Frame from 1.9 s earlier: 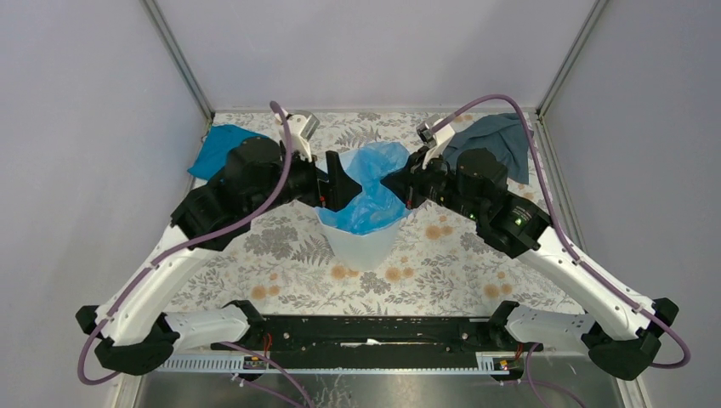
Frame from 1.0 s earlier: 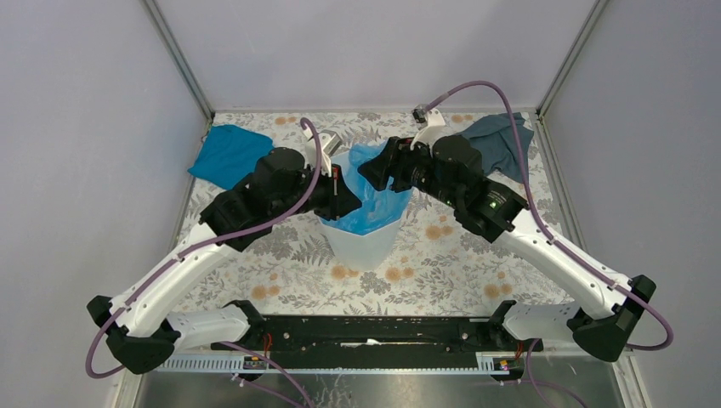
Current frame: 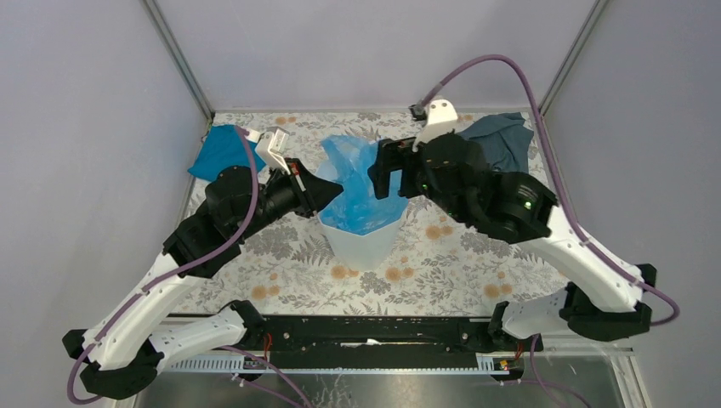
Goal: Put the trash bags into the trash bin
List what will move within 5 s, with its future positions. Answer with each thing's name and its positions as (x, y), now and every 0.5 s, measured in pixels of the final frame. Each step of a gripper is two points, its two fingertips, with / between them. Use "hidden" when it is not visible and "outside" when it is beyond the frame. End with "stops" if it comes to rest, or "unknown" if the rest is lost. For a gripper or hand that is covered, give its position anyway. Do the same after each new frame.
blue plastic trash bag: (362, 186) (356, 185) (360, 189) (357, 195) (354, 197) (352, 197) (351, 197) (352, 198) (355, 201) (358, 207) (359, 205)
robot's left gripper: (342, 186)/(342, 186) (326, 185)/(326, 185) (310, 204)/(310, 204) (313, 231)/(314, 231) (317, 239)/(317, 239) (318, 240)/(318, 240) (317, 240)/(317, 239) (289, 237)/(311, 232) (297, 202)/(320, 196) (304, 212)/(306, 212) (299, 214)/(302, 213)
robot's right gripper: (369, 170)/(409, 160) (385, 182)/(410, 174) (399, 194)/(418, 188) (388, 216)/(415, 207) (400, 221)/(414, 216) (380, 217)/(401, 212) (389, 201)/(391, 201) (396, 208)/(396, 208) (392, 214)/(392, 214) (408, 232)/(408, 232) (419, 228)/(419, 228)

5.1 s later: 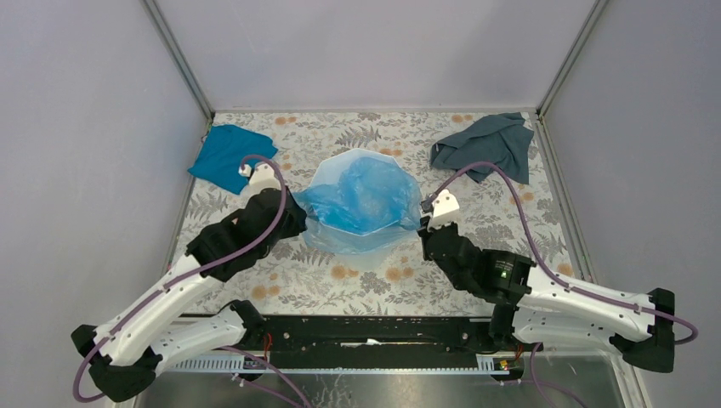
robot's left gripper: (300, 213)/(303, 212) (277, 219)/(295, 215) (285, 194)/(319, 196) (307, 180)/(341, 191) (297, 174)/(332, 187) (322, 187)/(337, 192) (319, 166)/(319, 166) (304, 145)/(305, 145) (289, 147)/(312, 142) (316, 156)/(349, 175) (308, 152)/(343, 166)
robot's right gripper: (422, 227)/(423, 226) (413, 238)/(438, 217) (396, 221)/(404, 213) (409, 195)/(409, 195) (411, 189)/(411, 189) (412, 184)/(412, 184) (423, 166)/(423, 166) (414, 157)/(414, 157) (406, 153)/(406, 153) stops

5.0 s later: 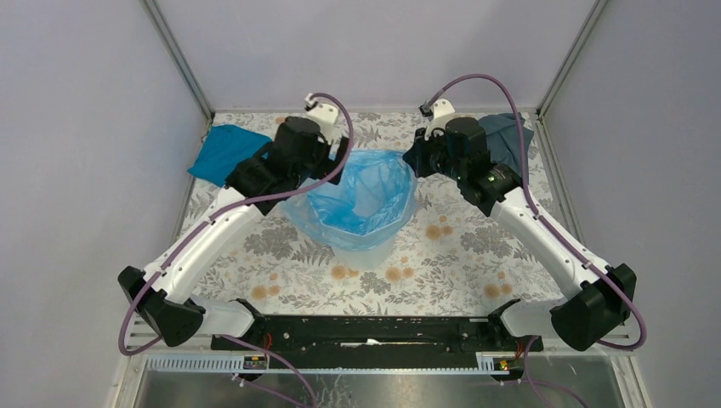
robot's left gripper: (304, 150)/(339, 163) (291, 146)/(317, 149) (289, 151)/(302, 150) (309, 169)/(309, 169) (316, 201)/(316, 201) (318, 202)/(318, 202) (319, 201)/(319, 201) (320, 203)/(320, 203) (319, 203)/(319, 203) (319, 218)/(319, 218) (320, 224)/(320, 224)
robot's right gripper: (405, 156)/(405, 156) (405, 153)/(405, 153) (407, 150)/(407, 150) (403, 161)/(403, 161) (403, 182)/(404, 182) (438, 180)/(471, 180) (410, 203)/(422, 205) (409, 200)/(409, 200) (413, 212)/(413, 212) (403, 235)/(403, 235) (401, 244)/(401, 244)

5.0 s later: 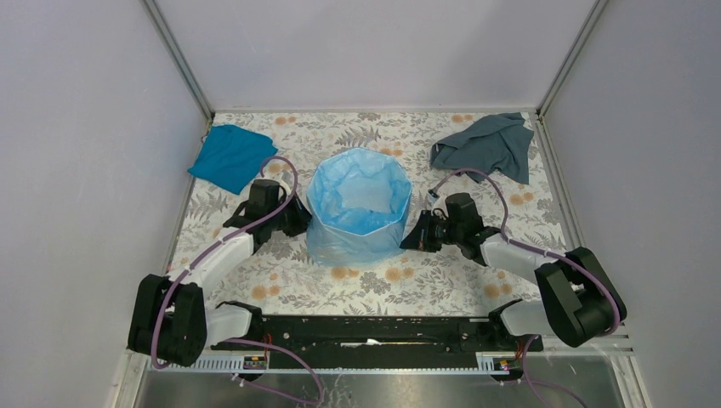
robot's left gripper: (320, 224)/(320, 224) (316, 234)/(316, 234) (282, 228)/(300, 214) (285, 216)/(307, 202) (311, 230)/(319, 223) (313, 232)/(321, 226) (313, 233)/(320, 227) (298, 241)/(311, 231) (300, 240)/(318, 231) (328, 250)/(338, 245) (328, 251)/(335, 247)
robot's right gripper: (401, 244)/(401, 244) (403, 242)/(403, 242) (424, 197)/(449, 199) (364, 169)/(387, 157) (346, 218)/(370, 201) (352, 236)/(376, 218) (351, 239)/(376, 222) (347, 217)/(373, 202) (343, 210)/(367, 198) (337, 209)/(361, 198) (333, 208)/(362, 194)

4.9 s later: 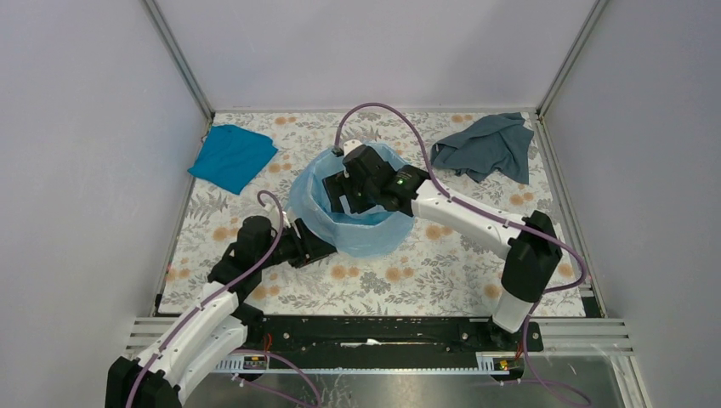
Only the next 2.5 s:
robot's left gripper: (329, 252)/(335, 248) (322, 256)/(336, 247) (307, 252)/(327, 240) (277, 211)/(297, 207) (212, 129)/(243, 136) (193, 124)/(228, 128)
robot's right gripper: (333, 211)/(361, 198) (339, 193)/(369, 178) (355, 178)/(387, 162) (357, 175)/(391, 159) (474, 174)/(503, 150) (469, 175)/(501, 155)

